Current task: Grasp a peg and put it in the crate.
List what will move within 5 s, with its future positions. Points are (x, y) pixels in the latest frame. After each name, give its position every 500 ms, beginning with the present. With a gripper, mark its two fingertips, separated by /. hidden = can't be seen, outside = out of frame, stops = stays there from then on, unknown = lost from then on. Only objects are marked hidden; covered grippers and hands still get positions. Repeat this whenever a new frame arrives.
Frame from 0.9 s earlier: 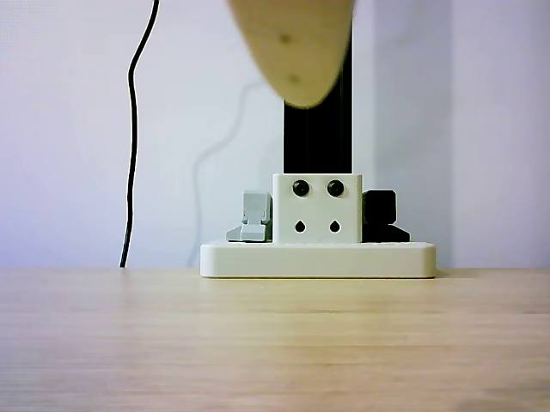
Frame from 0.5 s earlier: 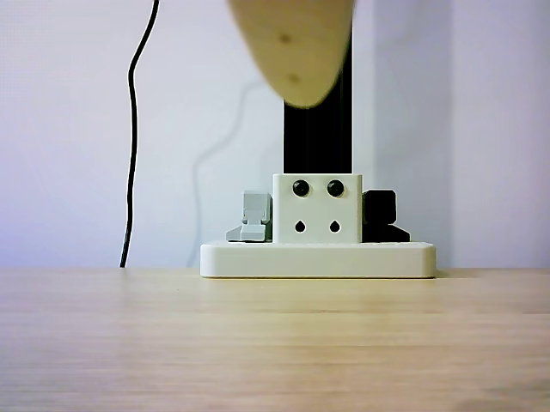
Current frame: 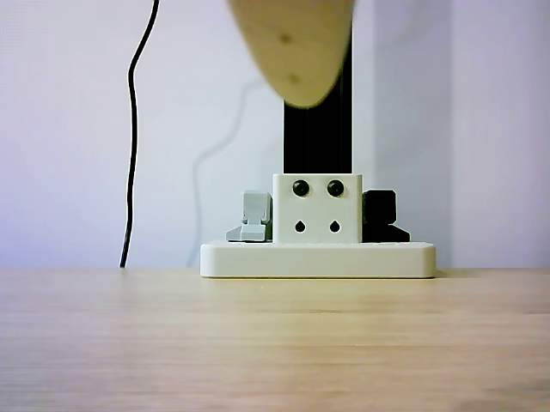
blue clothes peg: hidden hidden hidden hidden (133, 309) (293, 307) (323, 306) (305, 306) (253, 306) (322, 304) (323, 109)
white robot gripper: (304, 106)/(304, 96) (304, 106)/(304, 96) (305, 148)/(305, 136) (321, 239)/(323, 230) (327, 70)/(356, 85) (321, 197)/(349, 206) (243, 245)/(342, 257) (211, 280)/(339, 294) (211, 306)/(339, 323) (301, 312)/(339, 323) (301, 118)/(339, 130)

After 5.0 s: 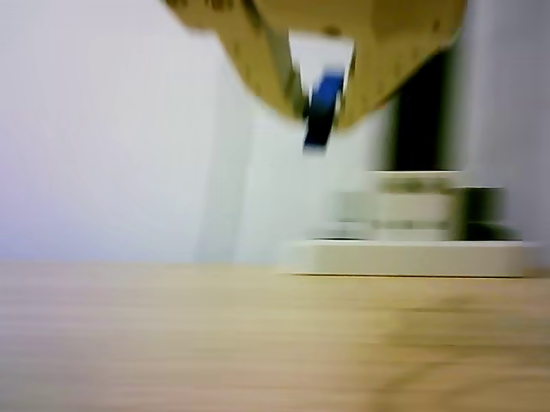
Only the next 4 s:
blue clothes peg: (323, 109) (321, 89) (320, 109) (321, 154) (347, 225) (465, 238) hidden hidden hidden
white robot gripper: (301, 118)/(339, 130) (301, 91)/(341, 103) (301, 110)/(342, 121) (300, 159)/(342, 169) (247, 173)/(342, 190) outside outside outside outside

